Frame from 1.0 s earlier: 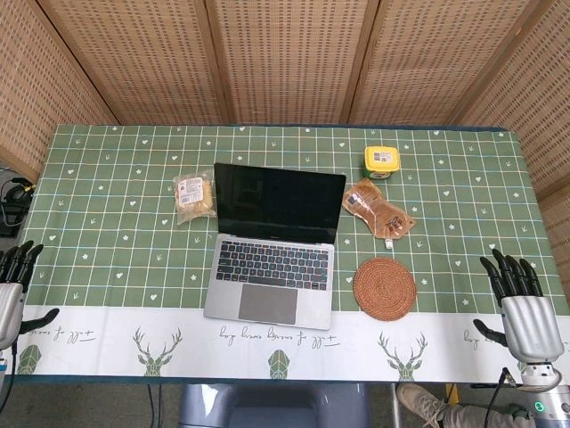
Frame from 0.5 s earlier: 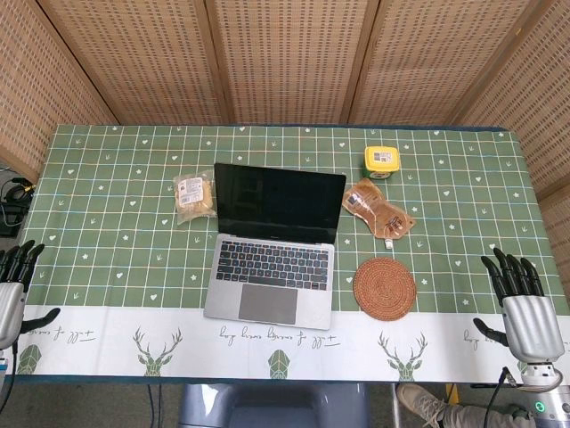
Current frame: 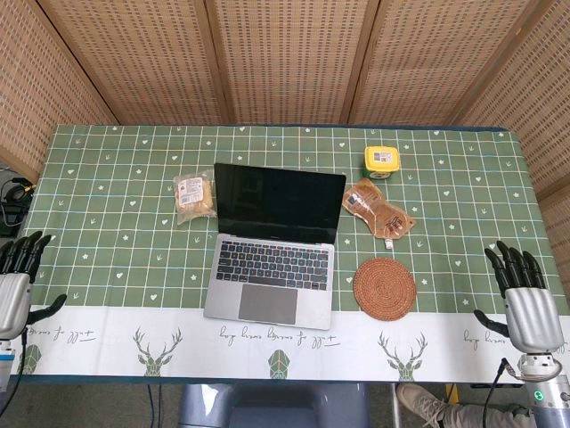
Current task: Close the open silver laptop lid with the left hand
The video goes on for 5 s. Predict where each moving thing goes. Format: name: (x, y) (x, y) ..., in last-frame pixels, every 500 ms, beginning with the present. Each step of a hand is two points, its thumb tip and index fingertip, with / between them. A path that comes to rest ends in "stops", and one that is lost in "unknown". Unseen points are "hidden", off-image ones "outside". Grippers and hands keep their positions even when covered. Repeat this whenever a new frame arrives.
silver laptop: (275, 245) (275, 245) (275, 245) (275, 245) (275, 246) (276, 253) (276, 270) (273, 283) stops
left robot hand: (65, 295)/(50, 235) (107, 229)/(122, 193) (192, 190)/(215, 164) (232, 182)/(263, 155) (247, 181)/(274, 165) (252, 188)/(276, 178) (249, 219)/(273, 212) (243, 263)/(265, 258) (238, 291)/(261, 288) (240, 304)/(258, 305) (237, 300)/(258, 295)
right robot hand: (475, 310)/(485, 249) (480, 305)/(495, 243) (487, 301)/(505, 239) (491, 300)/(511, 237) (493, 300)/(514, 237) (491, 302)/(511, 238) (485, 304)/(503, 241) (482, 306)/(498, 243) (482, 307)/(498, 243) (484, 307)/(501, 243) (485, 307)/(503, 243)

